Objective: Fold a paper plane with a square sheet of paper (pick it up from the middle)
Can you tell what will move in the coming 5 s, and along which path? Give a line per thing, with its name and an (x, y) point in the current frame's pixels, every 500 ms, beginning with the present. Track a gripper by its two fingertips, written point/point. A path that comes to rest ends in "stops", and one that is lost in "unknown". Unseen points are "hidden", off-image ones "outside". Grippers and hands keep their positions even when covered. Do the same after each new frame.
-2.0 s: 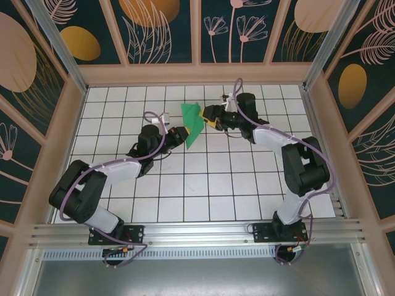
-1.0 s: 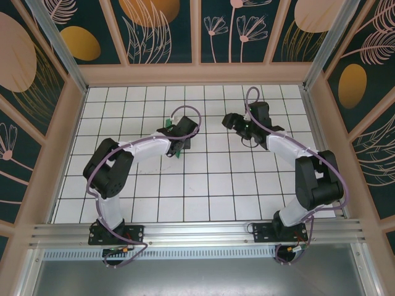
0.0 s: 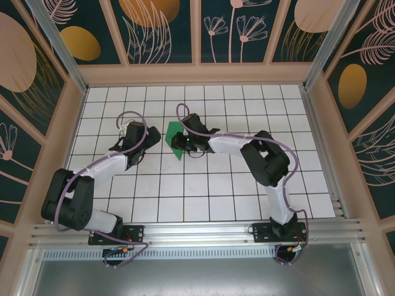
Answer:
green folded paper: (175, 138) (177, 140) (188, 144) (188, 144) (188, 144) (190, 144) stops
robot's left gripper: (137, 144)/(154, 133) (137, 147)/(154, 136) (143, 146)/(160, 137) (150, 148)/(165, 138) (155, 148)/(168, 138) (164, 152)/(173, 143) (178, 155)/(186, 147) (181, 153)/(189, 145) stops
robot's right gripper: (173, 144)/(177, 145) (178, 149)/(181, 149) (187, 150)/(191, 149) (185, 146)/(189, 148) (187, 147)/(191, 149) (193, 147)/(196, 149) (197, 147)/(200, 150) stops

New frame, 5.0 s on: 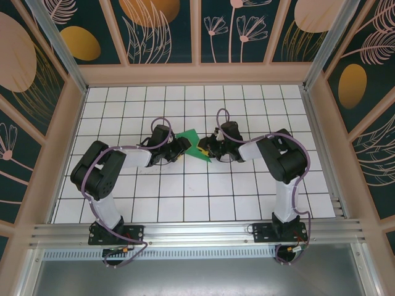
robot's left gripper: (183, 153)/(190, 146) (185, 152)/(190, 147) (188, 149)/(189, 149) (189, 147)/(189, 147) (189, 146)/(189, 146) (188, 146)/(189, 146) (188, 148)/(189, 148) (180, 143)/(185, 138) (170, 147)/(176, 140) (171, 148)/(177, 141) (178, 150)/(184, 145)
robot's right gripper: (198, 146)/(200, 149) (199, 145)/(201, 149) (200, 142)/(205, 146) (195, 149)/(205, 143) (195, 156)/(201, 148) (194, 154)/(200, 146) (193, 152)/(196, 148) (194, 152)/(194, 151) (193, 151)/(193, 151) (195, 145)/(195, 145) (194, 149)/(196, 148)

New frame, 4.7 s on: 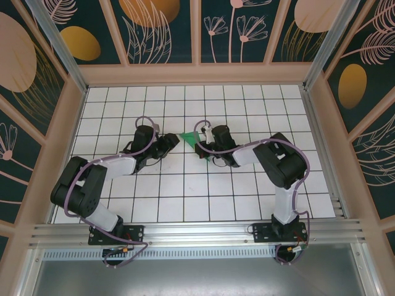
robot's left gripper: (173, 146)/(179, 140) (181, 148)/(186, 144) (185, 148)/(189, 144) (188, 145)/(192, 142) (192, 144)/(195, 141) stops
robot's right gripper: (195, 147)/(196, 147) (194, 148)/(197, 148) (197, 149)/(198, 149) (196, 152)/(197, 152) (196, 150)/(197, 150) (195, 150)/(197, 150) (194, 150)/(197, 150) (196, 151)/(199, 151) (198, 151)/(198, 151) stops

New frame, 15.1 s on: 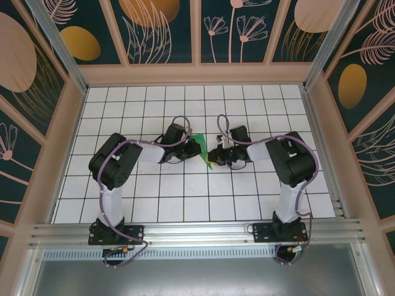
robot's right gripper: (206, 160)/(207, 160) (207, 161)/(208, 162) (208, 159)/(211, 160) (202, 158)/(204, 158) (205, 161)/(206, 161) (205, 162)/(206, 162) (207, 165)/(209, 165) (208, 166)/(209, 166) (210, 167)/(212, 167) (206, 161)/(208, 161) (208, 161)/(209, 161)

